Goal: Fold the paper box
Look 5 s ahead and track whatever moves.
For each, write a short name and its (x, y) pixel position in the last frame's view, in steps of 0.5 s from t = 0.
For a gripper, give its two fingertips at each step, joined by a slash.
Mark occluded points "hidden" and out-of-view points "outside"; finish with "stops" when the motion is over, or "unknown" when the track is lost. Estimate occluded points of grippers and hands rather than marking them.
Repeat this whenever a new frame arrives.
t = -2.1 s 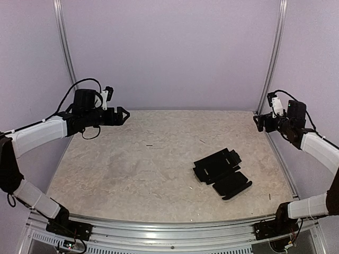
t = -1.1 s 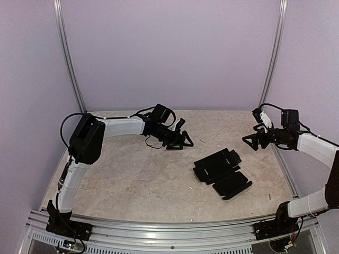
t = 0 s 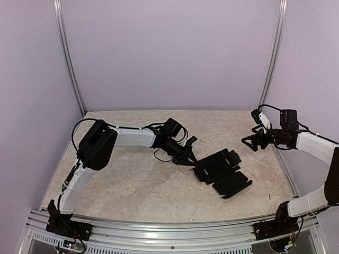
black paper box: (221, 171) (207, 169) (201, 174) (197, 178) (197, 174) (201, 175) (202, 172) (201, 171) (199, 173) (199, 173) (199, 169)
robot's left gripper: (197, 165)/(197, 165) (185, 155)/(185, 155) (175, 164)/(175, 165) (176, 158)/(176, 158) (172, 151)/(176, 157) (158, 161)/(167, 168) (171, 157)/(177, 161) (176, 158)/(179, 160) (175, 154)/(180, 159) (181, 154)/(182, 156) (188, 144)/(188, 144)
robot's right gripper: (243, 140)/(253, 130) (225, 151)/(228, 132) (206, 151)/(204, 136) (203, 159)/(201, 152) (201, 154)/(201, 154) (206, 157)/(207, 157) (208, 154)/(208, 154) (207, 154)/(207, 153) (205, 153)/(205, 153) (205, 155)/(205, 154) (208, 149)/(208, 149)

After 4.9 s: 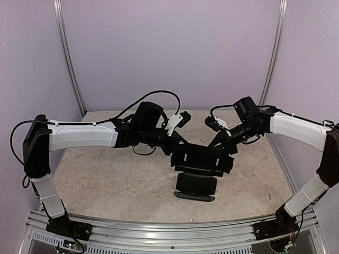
black paper box: (199, 170) (199, 165) (198, 163) (198, 170) (198, 177) (199, 181) (201, 186) stops
robot's left gripper: (188, 145)/(188, 145) (186, 135)/(186, 135) (163, 129)/(173, 134) (168, 140)/(173, 145) (180, 148)/(182, 154) (185, 153)/(187, 158) (189, 160)/(189, 163) (190, 164)/(190, 167) (188, 164)/(188, 169) (187, 165)/(187, 170) (192, 166)/(192, 168)
robot's right gripper: (208, 150)/(208, 149) (205, 142)/(205, 141) (208, 145)/(208, 145) (206, 155)/(206, 154) (205, 156)/(205, 156) (206, 159)/(206, 159) (208, 164)/(208, 164) (208, 167)/(208, 166) (208, 166)/(208, 166) stops

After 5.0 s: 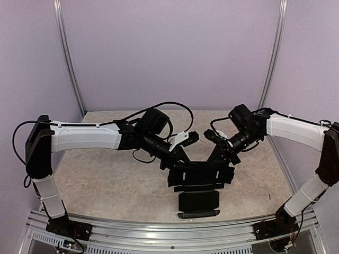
black paper box: (200, 188) (199, 192) (198, 195) (197, 192) (197, 191) (197, 189) (198, 190) (198, 190) (198, 190) (198, 186) (198, 181)
robot's left gripper: (192, 166)/(192, 168) (193, 167)/(193, 167) (189, 174)/(189, 175) (188, 169)/(188, 170) (187, 168)/(187, 169) (187, 168)/(187, 169) (187, 170)/(187, 171) (187, 170)/(188, 170) (188, 169)/(188, 170) (181, 156)/(186, 165) (166, 166)/(172, 171)
robot's right gripper: (207, 164)/(207, 164) (210, 162)/(209, 159) (227, 153)/(226, 149) (223, 165)/(222, 161) (223, 168)/(221, 162) (218, 169)/(216, 162) (211, 168)/(210, 165) (209, 169)/(209, 167) (209, 168)/(209, 167) (211, 165)/(210, 164) (211, 162)/(210, 160)

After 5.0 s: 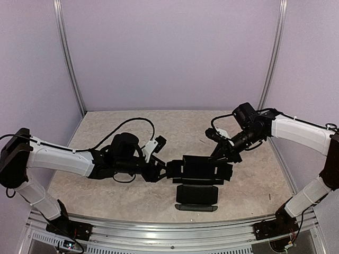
black paper box: (198, 181) (201, 184) (199, 183) (199, 179) (198, 175) (195, 174) (193, 173) (193, 171) (195, 171) (196, 172) (200, 169)
robot's left gripper: (165, 165)/(172, 171) (176, 171)/(177, 171) (177, 167)/(177, 168) (177, 164)/(177, 165) (160, 157)/(166, 166) (156, 159)/(161, 163) (168, 166)/(169, 166) (175, 166)/(175, 167) (178, 168)/(177, 168) (180, 169)/(179, 170) (182, 169)/(182, 170)
robot's right gripper: (211, 162)/(210, 160) (213, 159)/(211, 149) (205, 162)/(202, 152) (205, 160)/(205, 158) (205, 155)/(205, 155) (205, 149)/(205, 149) (204, 152)/(204, 152) (204, 151)/(204, 151) (206, 152)/(206, 151) (207, 152)/(207, 151) (209, 149)/(209, 149)

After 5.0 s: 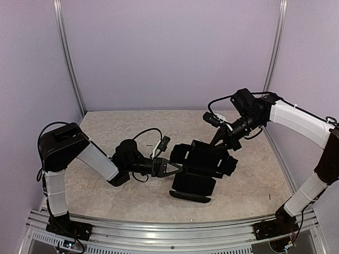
robot's left gripper: (182, 169)/(182, 170) (184, 177)/(184, 177) (178, 179)/(178, 179) (167, 177)/(169, 178) (175, 169)/(176, 170) (171, 171)/(173, 171) (175, 167)/(177, 168) (179, 165)/(181, 165) (178, 170)/(180, 172) (165, 160)/(167, 164) (167, 166)/(169, 167)

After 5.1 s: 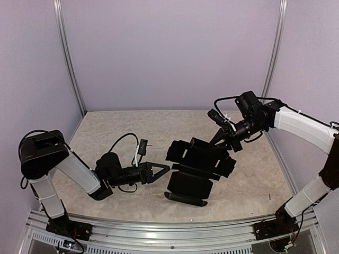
black paper box: (197, 170) (197, 170) (198, 171) (199, 172) (200, 171) (201, 170) (199, 165) (196, 162) (195, 173) (192, 179) (189, 175)
robot's left gripper: (167, 167)/(169, 167) (171, 166)/(173, 167) (180, 168)/(181, 169) (178, 168)/(179, 168) (179, 167)/(180, 167) (182, 168)/(183, 167) (182, 166)/(184, 165) (185, 168)/(186, 168) (174, 170)/(175, 169) (165, 184)/(167, 180) (164, 158)/(171, 155)
robot's right gripper: (208, 148)/(208, 148) (209, 149)/(208, 148) (209, 148)/(208, 148) (208, 148)/(208, 147) (208, 147)/(208, 147) (210, 146)/(210, 146) (210, 145)/(210, 145) (208, 141)/(208, 141) (208, 146)/(208, 145) (210, 150)/(212, 147) (196, 174)/(196, 174)

